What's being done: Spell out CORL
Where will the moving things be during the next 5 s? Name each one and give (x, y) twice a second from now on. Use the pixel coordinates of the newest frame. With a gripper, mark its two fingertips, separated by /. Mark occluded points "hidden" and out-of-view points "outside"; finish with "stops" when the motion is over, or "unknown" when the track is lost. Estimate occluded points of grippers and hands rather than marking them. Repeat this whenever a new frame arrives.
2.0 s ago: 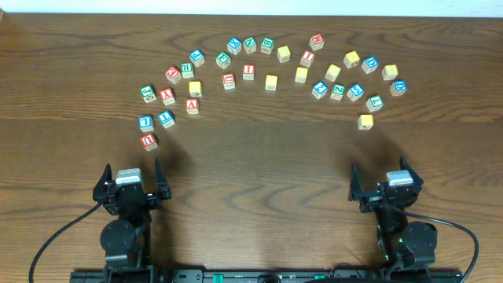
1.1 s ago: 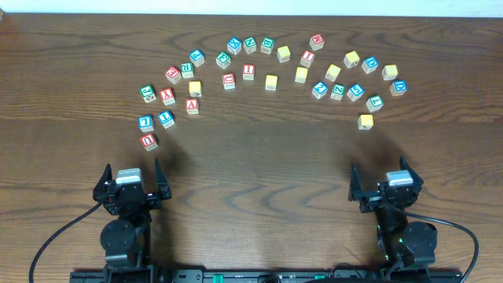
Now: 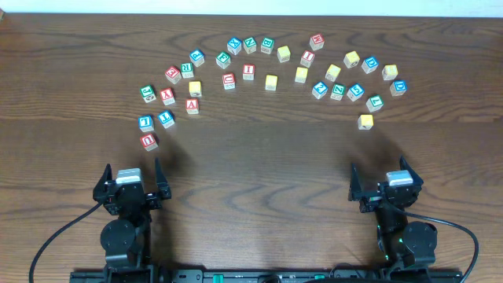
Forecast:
robot's left gripper: (111, 165)/(155, 160) (111, 165)/(155, 160) (111, 165)/(155, 160) (111, 165)/(155, 160) (111, 165)/(155, 160) (111, 165)/(155, 160) (111, 165)/(155, 160) (114, 164)/(157, 158) (132, 129)/(174, 131) (175, 96)/(210, 102) (227, 98)/(258, 114)

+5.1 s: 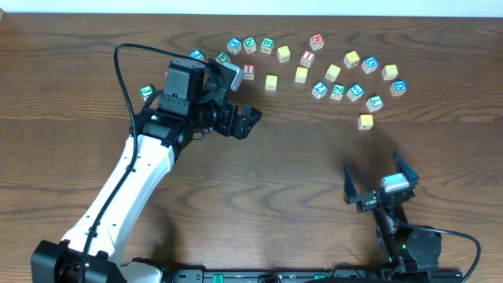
robot's left gripper: (228, 99)/(259, 114) (228, 100)/(259, 116) (225, 104)/(256, 119) (223, 103)/(255, 118) (223, 103)/(255, 118) (211, 95)/(246, 108) (171, 91)/(211, 95) (169, 97)/(208, 99) (169, 97)/(208, 99) (169, 97)/(208, 99) (152, 97)/(191, 95)
robot's right gripper: (346, 164)/(390, 151) (337, 140)/(378, 119) (345, 75)/(376, 64) (324, 50)/(354, 45) (316, 66)/(347, 58) (318, 61)/(344, 58) (332, 67)/(350, 73) (330, 66)/(346, 72) stops

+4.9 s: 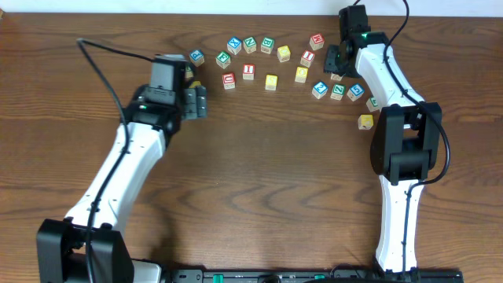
yellow letter block: (336, 73) hidden hidden hidden hidden (271, 94) (243, 129) (236, 131) hidden hidden hidden
robot's left gripper: (157, 96)/(196, 96) (143, 99)/(181, 95) (133, 100)/(171, 94) stops
robot's right gripper: (330, 65)/(346, 68) (331, 71)/(344, 73) (334, 69)/(343, 70) (336, 69)/(344, 69) (325, 51)/(334, 52) (265, 91)/(274, 90) (238, 129)/(245, 128) (233, 128)/(241, 128) (231, 133)/(243, 133) stops

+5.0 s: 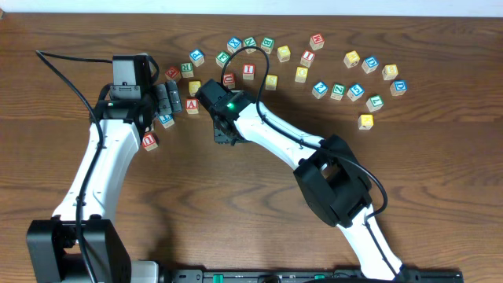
yellow letter block: (301, 75) (301, 75) hidden (301, 75) (301, 75) (301, 75) hidden hidden hidden (261, 115) (255, 124)
robot's right gripper: (228, 135)/(243, 135) (227, 130)/(247, 127) (253, 69)/(278, 68) (280, 57)/(302, 60) (294, 61)/(315, 65) (293, 69)/(312, 72) (297, 73)/(308, 75) (300, 73)/(308, 75) (295, 73)/(303, 74) (262, 109)/(270, 109) (251, 124)/(258, 123)

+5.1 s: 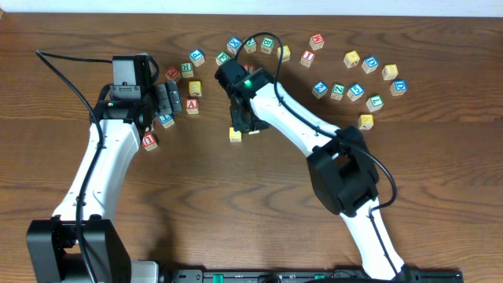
robot's left gripper: (133, 100)/(171, 94) (133, 100)/(171, 94) (133, 100)/(171, 94) (133, 100)/(171, 94) (133, 100)/(171, 94) (133, 100)/(171, 94) (144, 103)/(179, 97) (199, 125)/(226, 123) (212, 126)/(237, 125) (216, 128)/(242, 129) (220, 129)/(243, 130)
robot's right gripper: (250, 127)/(257, 125) (250, 128)/(258, 127) (250, 128)/(258, 128) (249, 129)/(261, 128) (251, 131)/(260, 130) (248, 133)/(259, 132) (250, 124)/(264, 123) (280, 94)/(295, 96) (289, 94)/(305, 96) stops

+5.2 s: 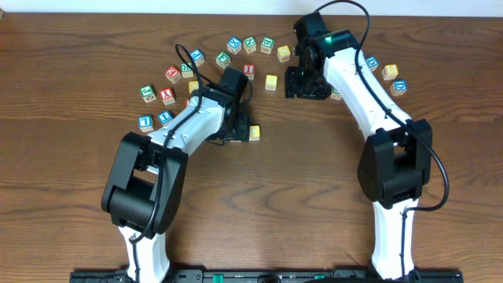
robot's left gripper: (222, 133)/(243, 134) (227, 129)/(241, 131) (229, 128)/(239, 133) (231, 126)/(237, 134) (232, 125)/(236, 135) (231, 116)/(241, 143) (223, 99)/(241, 128) (196, 122)/(222, 121) (201, 128)/(203, 127) (210, 133)/(211, 132) (225, 130)/(227, 130)

